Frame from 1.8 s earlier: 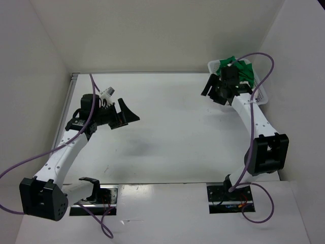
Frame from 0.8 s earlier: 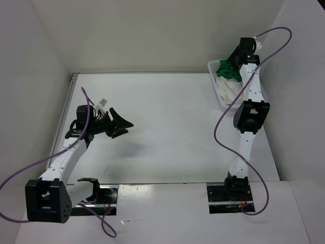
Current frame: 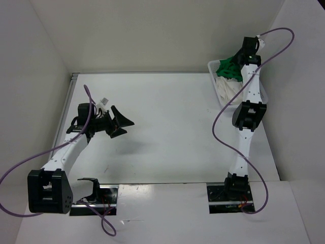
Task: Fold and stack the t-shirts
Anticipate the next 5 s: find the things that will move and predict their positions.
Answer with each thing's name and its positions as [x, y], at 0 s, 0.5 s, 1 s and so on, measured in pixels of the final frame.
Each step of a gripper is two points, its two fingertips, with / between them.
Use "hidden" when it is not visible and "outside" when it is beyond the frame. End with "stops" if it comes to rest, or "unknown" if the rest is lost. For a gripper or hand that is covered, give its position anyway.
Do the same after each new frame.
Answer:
green t-shirt: [237, 70] [237, 70] [236, 69] [227, 50] [180, 80] [181, 108] [181, 136] [181, 145] [181, 145] [154, 119] [130, 98]
robot's left gripper: [127, 131]/[133, 123] [126, 130]/[133, 122] [125, 129]/[132, 121] [123, 119]/[130, 111] [120, 115]/[127, 106] [120, 118]/[128, 110] [128, 149]/[139, 143] [132, 163]/[144, 158] [140, 156]/[144, 153] [132, 105]/[132, 105] [103, 51]/[103, 51]
robot's right gripper: [235, 61]/[237, 63] [233, 61]/[237, 65] [234, 60]/[234, 60] outside outside [197, 97]/[197, 97] [187, 101]/[191, 102] [168, 148]/[177, 149] [170, 151]/[172, 151] [161, 118]/[161, 118] [163, 117]/[163, 117]

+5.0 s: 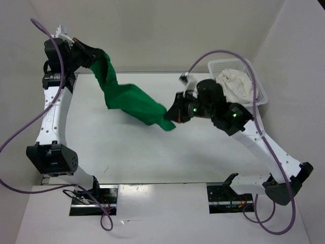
green t-shirt: [130, 98] [127, 110] [126, 125] [126, 126] [126, 126] [130, 118] [133, 115] [134, 116] stops
robot's left gripper: [103, 51]/[103, 51] [119, 56]/[119, 56] [94, 75]/[101, 68] [108, 119]/[116, 113] [119, 132]/[126, 128] [123, 117]/[123, 117] [114, 106]/[120, 102] [122, 107]/[128, 104] [124, 127]/[130, 124] stops
robot's right gripper: [163, 117]/[163, 117] [139, 157]/[139, 157] [130, 164]/[135, 161] [158, 120]/[163, 121] [152, 119]/[157, 120] [158, 120]/[158, 120] [178, 145]/[182, 147] [172, 114]/[173, 114] [165, 117]/[169, 118] [166, 119]/[169, 119] [171, 121]/[171, 121]

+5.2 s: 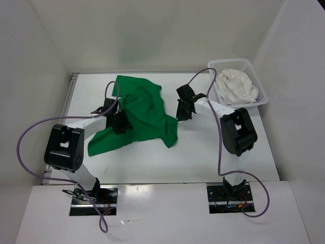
green t-shirt: [135, 117] [135, 117] [135, 117] [135, 117] [135, 117] [136, 118] [137, 118] [137, 118] [138, 118] [143, 115] [155, 109]
robot's left gripper: [126, 131]/[132, 128] [122, 130]/[129, 126] [121, 123]/[125, 121] [122, 124]/[126, 121] [122, 129]/[126, 127] [123, 133]/[127, 130] [122, 131]/[126, 128] [125, 124]/[128, 122] [125, 123]/[128, 121] [132, 117]/[134, 115] [144, 100]/[148, 98]
robot's right gripper: [178, 120]/[178, 120] [188, 120]/[189, 120] [177, 119]/[177, 119] [170, 125]/[173, 125] [171, 125]/[171, 125] [183, 123]/[183, 123] [193, 132]/[196, 133] [187, 125]/[194, 128] [186, 126]/[187, 127] [198, 120]/[198, 120] [201, 134]/[201, 134]

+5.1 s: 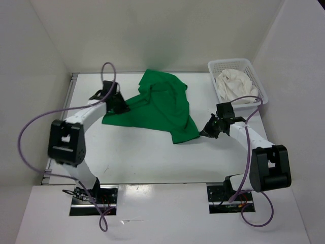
green t-shirt: [157, 107] [157, 107] [157, 107] [158, 103] [159, 89] [161, 84] [161, 97] [144, 69] [150, 71] [154, 107] [153, 110]
robot's left gripper: [129, 110]/[129, 110] [98, 132]/[104, 124] [100, 125]/[104, 120] [104, 121]/[104, 121] [96, 85]/[96, 85] [64, 36]/[64, 36] [87, 67]/[87, 67] [64, 30]/[64, 30] [85, 86]/[85, 86] [96, 130]/[96, 130] [94, 129]/[94, 129]
robot's right gripper: [200, 134]/[200, 134] [197, 134]/[197, 134] [197, 134]/[197, 134] [197, 134]/[197, 134] [201, 85]/[201, 85] [255, 15]/[255, 15] [197, 37]/[197, 37] [208, 9]/[208, 9] [200, 91]/[200, 91] [200, 135]/[200, 135] [200, 133]/[200, 133]

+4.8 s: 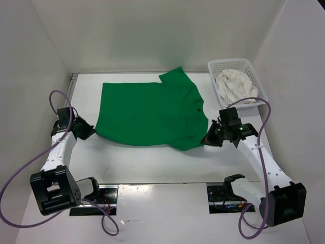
green t-shirt: [153, 112] [152, 107] [151, 103] [151, 103] [151, 104] [151, 107] [150, 110] [151, 113] [153, 117] stops
robot's left gripper: [95, 131]/[95, 131] [93, 121]/[93, 121] [93, 115]/[93, 115] [94, 115]/[97, 110] [92, 120]/[96, 116] [97, 127]/[99, 125] [98, 126]/[98, 126] [95, 145]/[96, 144] [97, 133]/[101, 127] [137, 136]/[138, 135] [132, 134]/[133, 133]
robot's right gripper: [201, 142]/[201, 142] [197, 113]/[197, 113] [194, 97]/[194, 97] [192, 95]/[192, 95] [199, 107]/[199, 107] [201, 126]/[206, 129] [203, 126]/[203, 126] [209, 135]/[209, 135] [206, 130]/[206, 130] [181, 128]/[185, 130] [179, 127]/[182, 129]

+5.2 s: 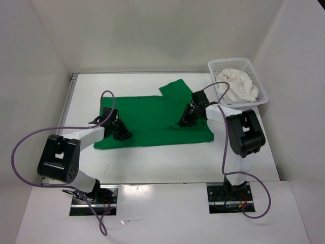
green t-shirt: [154, 118] [154, 118] [154, 118] [154, 118] [154, 118] [154, 118] [154, 118] [154, 118] [154, 120] [154, 125] [155, 132]
robot's left gripper: [130, 136]/[132, 135] [128, 138]/[129, 136] [128, 133]/[130, 131] [146, 135]/[148, 134] [145, 137]/[147, 136] [144, 135]/[146, 134] [144, 135]/[146, 134] [138, 136]/[140, 135] [136, 138]/[136, 138] [136, 153]/[136, 152] [121, 125]/[123, 123]
robot's right gripper: [178, 124]/[180, 125] [168, 107]/[170, 108] [171, 118]/[171, 118] [179, 128]/[179, 128] [174, 114]/[174, 114] [172, 112]/[172, 112] [167, 119]/[167, 119] [167, 117]/[168, 118] [176, 135]/[176, 135] [181, 146]/[181, 146] [177, 129]/[177, 129]

